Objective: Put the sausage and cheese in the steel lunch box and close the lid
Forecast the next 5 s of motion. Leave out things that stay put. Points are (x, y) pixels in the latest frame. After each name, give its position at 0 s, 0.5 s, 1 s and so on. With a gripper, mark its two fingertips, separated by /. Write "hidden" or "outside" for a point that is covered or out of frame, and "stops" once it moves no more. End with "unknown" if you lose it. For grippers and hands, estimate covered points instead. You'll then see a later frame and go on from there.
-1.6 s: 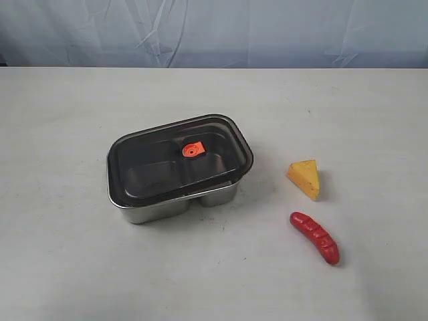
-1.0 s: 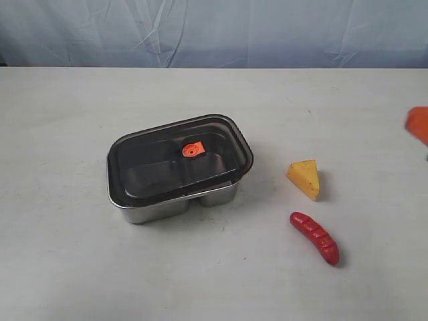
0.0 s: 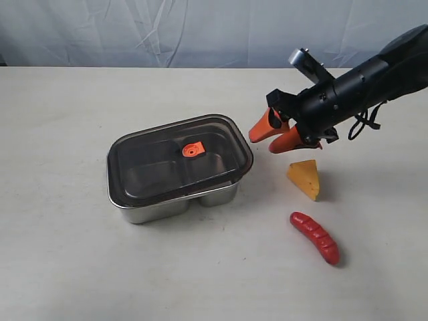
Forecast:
dark translucent lid with orange valve: (180, 159) (176, 152) (172, 145) (195, 124) (236, 92) (407, 63) (422, 177) (403, 233) stops
robot's right gripper: (250, 137)/(271, 148) (239, 155)/(252, 160) (234, 146)/(237, 148) (232, 102)/(235, 104) (302, 83)/(306, 82) outside outside (386, 276)/(402, 263) (313, 197)/(348, 183) (294, 177)/(327, 167) (296, 186)/(322, 178)

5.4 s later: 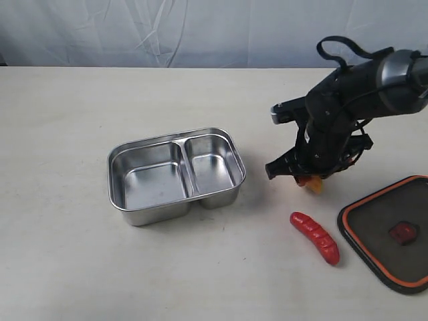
yellow cheese wedge: (310, 175) (269, 144) (218, 152) (214, 173) (210, 183) stops
red sausage: (316, 237) (316, 237) (316, 237) (316, 237) (316, 237) (316, 237) (316, 237) (316, 237) (316, 237) (285, 226) (234, 209)
robot's right gripper: (300, 180)/(323, 172) (245, 138)/(269, 128) (202, 156)/(223, 146) (200, 180)/(221, 173) (189, 194)/(214, 192) (215, 170)/(241, 161) (314, 216)/(345, 199) (296, 227)/(327, 212) (298, 231)/(326, 217) (306, 242)/(324, 233) (192, 163)/(213, 154)

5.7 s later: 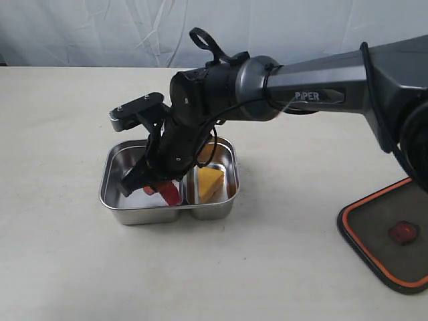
dark translucent lid with orange valve: (403, 233) (403, 233) (403, 233) (397, 221) (387, 199) (272, 149) (273, 163) (275, 171) (250, 151) (196, 144) (119, 149)
robot's right gripper: (147, 190)/(168, 175) (178, 171)/(201, 156) (344, 207)/(371, 197) (329, 230)/(354, 224) (316, 195)/(326, 193) (222, 143)/(232, 141) (229, 166)/(238, 161) (230, 179)/(238, 173) (213, 156)/(221, 152) (128, 139)/(131, 139) (45, 130)/(49, 130)

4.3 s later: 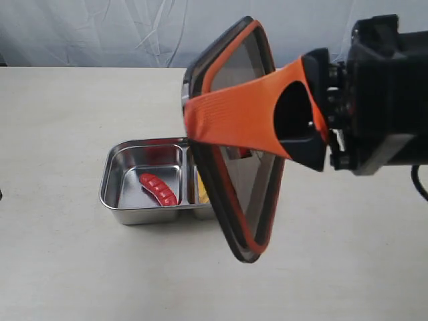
dark translucent lid with orange valve: (235, 139) (138, 151) (122, 135) (96, 134) (70, 139) (68, 135) (64, 134) (50, 144) (47, 150) (61, 150) (104, 149)
robot's left gripper: outside outside (3, 189)/(3, 202) (15, 187)/(30, 213) (17, 176)/(40, 199) (26, 177)/(35, 187) (6, 159)/(17, 167) outside outside outside outside/(5, 195)
robot's right gripper: (185, 119)/(193, 119) (64, 152)/(68, 152) (50, 119)/(54, 119) outside outside outside (17, 224)/(86, 205) (163, 125)/(208, 134) (87, 109)/(127, 145) (68, 126)/(106, 158) (80, 125)/(99, 140)

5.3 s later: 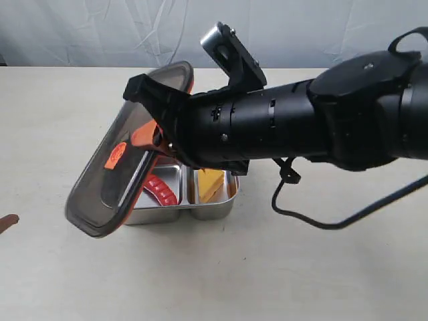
dark translucent lid with orange valve: (130, 149) (150, 119) (174, 86) (181, 106) (160, 154) (162, 152) (164, 153) (164, 157) (165, 162) stops
robot's left gripper: outside/(18, 219) outside/(6, 201) outside outside outside stops
robot's right gripper: (135, 140)/(144, 146) (158, 110)/(168, 115) (168, 74)/(176, 82) (176, 130)/(181, 137) (166, 162)/(171, 168) (156, 146)/(161, 152) (163, 154)/(167, 161) (161, 164)/(166, 170) (162, 170)/(167, 176) (143, 169)/(160, 190) (134, 173)/(153, 195)

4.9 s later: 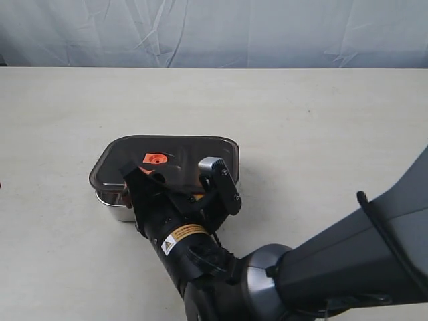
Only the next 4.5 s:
robot's left gripper: outside outside outside outside (34, 174)/(34, 175) (109, 177)/(109, 178) (131, 201)/(132, 201) (137, 210)/(137, 210) (142, 155)/(142, 155) (112, 136)/(112, 137)
robot's right gripper: (133, 171)/(152, 193) (119, 185)/(141, 205) (98, 212)/(123, 230) (48, 253)/(49, 253) (183, 173)/(183, 173) (221, 175)/(222, 175) (213, 195)/(213, 195) (212, 191)/(212, 191) (207, 153)/(207, 153) (228, 112)/(228, 112)

